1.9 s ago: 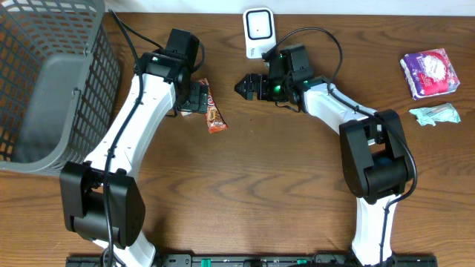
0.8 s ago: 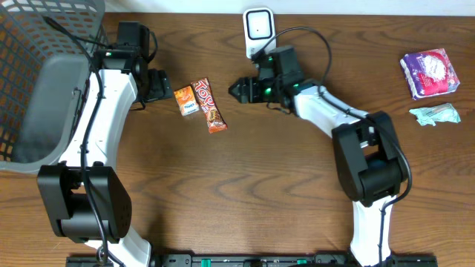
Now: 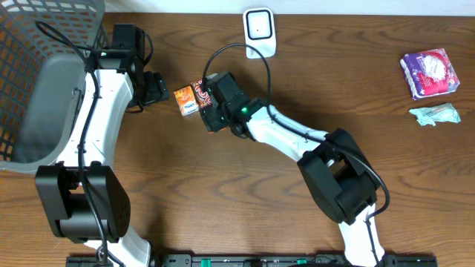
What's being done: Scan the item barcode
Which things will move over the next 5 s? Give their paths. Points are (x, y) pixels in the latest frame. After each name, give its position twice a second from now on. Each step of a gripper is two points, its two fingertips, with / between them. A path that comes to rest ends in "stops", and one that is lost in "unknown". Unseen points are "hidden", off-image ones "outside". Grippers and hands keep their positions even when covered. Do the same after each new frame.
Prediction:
red candy bar: (209, 105) (208, 106) (209, 104) (219, 99) (229, 96) (234, 94) (239, 61) (251, 26) (268, 25) hidden hidden
robot's right gripper: (203, 116)/(220, 106) (206, 117)/(221, 110) (209, 115)/(215, 112) (218, 106)/(218, 106) (231, 103)/(231, 103) (237, 101)/(237, 101) (237, 88)/(237, 88) (250, 35)/(250, 35) (268, 38)/(268, 38) (305, 34)/(305, 34) (374, 52)/(374, 52)

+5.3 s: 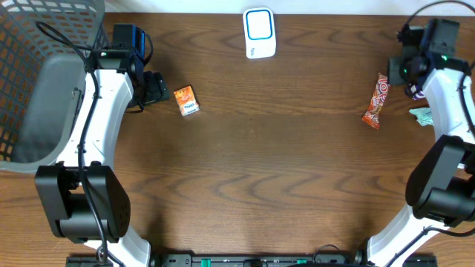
red candy bar: (376, 101) (376, 101) (377, 101) (381, 101) (399, 107) (401, 108) (403, 108) (408, 107) (413, 108) hidden (416, 108)
teal wrapped packet: (435, 114) (435, 114) (435, 114) (435, 114) (435, 114) hidden hidden hidden hidden (452, 113) (452, 113)
robot's right gripper: (398, 69)/(398, 69) (387, 76)/(388, 76) (369, 95)/(370, 95) (380, 104)/(381, 105) (411, 103)/(414, 104) (387, 92)/(389, 92) (388, 104)/(389, 105) (409, 105)/(412, 106) (386, 80)/(398, 83) (287, 60)/(314, 64) (220, 77)/(249, 71)

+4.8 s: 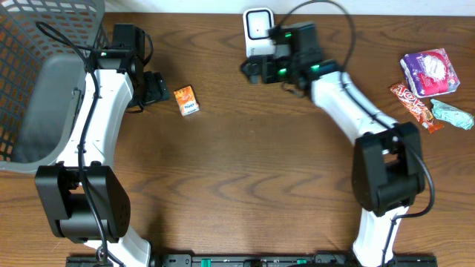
small orange tissue pack: (186, 100) (186, 100) (186, 100) (186, 100) (185, 100) (182, 101) (201, 87) (232, 71) (252, 70) (267, 74) (277, 91)
robot's right gripper: (241, 68)/(268, 65) (208, 81)/(237, 73) (194, 87)/(218, 79) (186, 95)/(206, 90) (185, 103)/(198, 101) (186, 108)/(188, 108) (207, 96)/(207, 96) (248, 77)/(248, 77) (255, 79)/(255, 79) (274, 76)/(274, 76) (282, 97)/(283, 97)

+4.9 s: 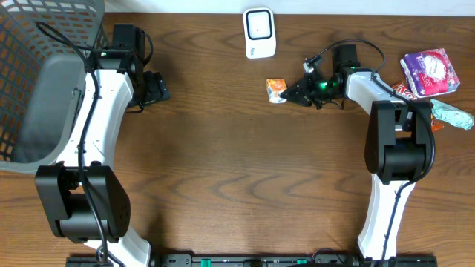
robot's right gripper: (283, 96)/(283, 96) (279, 96)/(287, 102) (281, 74)/(304, 82) (273, 73)/(300, 79) (274, 72)/(301, 78) (281, 70)/(308, 76) (281, 70)/(303, 76) (275, 81)/(289, 86) (275, 86)/(286, 90) (274, 86)/(281, 89) (278, 81)/(278, 81)

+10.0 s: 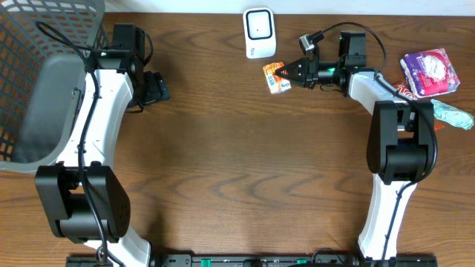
small orange tissue pack: (277, 79) (266, 80) (257, 85) (259, 80) hidden hidden hidden hidden hidden (392, 61) (393, 67)
robot's right gripper: (276, 73)/(276, 73) (266, 75)/(266, 75) (255, 81)/(255, 81) (261, 73)/(261, 73) (273, 53)/(273, 53) (259, 21)/(259, 21) (269, 23)/(269, 23) (268, 18)/(269, 18) (339, 29)/(339, 29) (390, 49)/(390, 49) (404, 63)/(405, 63)

